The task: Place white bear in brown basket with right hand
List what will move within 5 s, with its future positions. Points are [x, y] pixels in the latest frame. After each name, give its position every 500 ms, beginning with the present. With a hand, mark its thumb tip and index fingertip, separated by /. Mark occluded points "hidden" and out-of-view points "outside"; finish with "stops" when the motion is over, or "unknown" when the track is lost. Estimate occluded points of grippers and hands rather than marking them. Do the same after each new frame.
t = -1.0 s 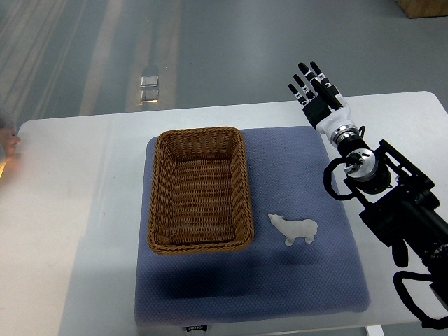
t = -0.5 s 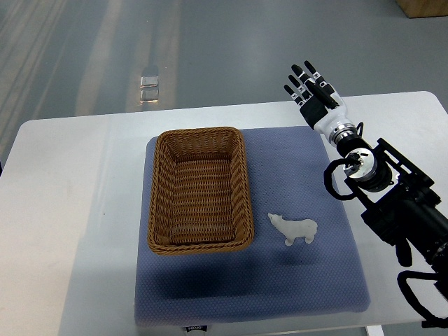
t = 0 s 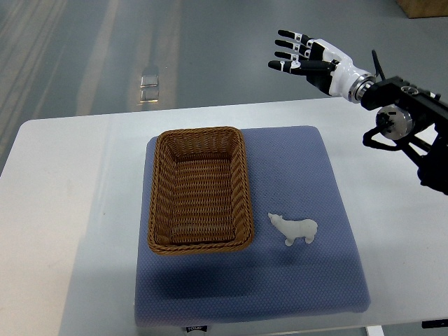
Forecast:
white toy bear: [294, 229] [294, 229] [294, 229] [294, 229] [294, 229] [294, 229] [294, 229] [299, 209] [307, 176] [310, 134] [252, 137]
black and white robot hand: [270, 64]/[279, 32] [310, 128]/[284, 96] [316, 174]/[280, 140] [308, 195]/[277, 158] [300, 212]/[274, 173] [296, 228]/[272, 186] [294, 239]/[270, 200] [298, 223]/[277, 189] [304, 187]/[289, 159] [305, 144]/[296, 119] [247, 146]/[239, 121]

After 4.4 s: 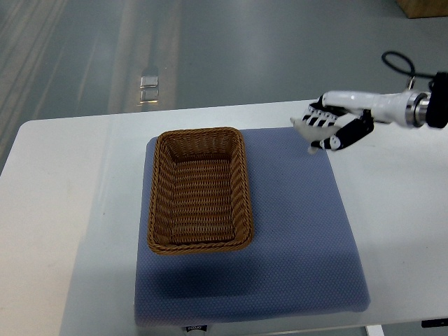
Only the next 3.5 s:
white toy bear: [317, 134] [260, 137] [202, 140] [185, 161] [189, 180] [193, 184] stops
black and white robot hand: [313, 144]/[304, 119] [255, 146]/[246, 121] [197, 148]/[188, 123] [178, 168]/[171, 145] [184, 190]/[176, 166] [194, 184]/[181, 152] [219, 123]/[214, 86] [244, 68]/[253, 34]

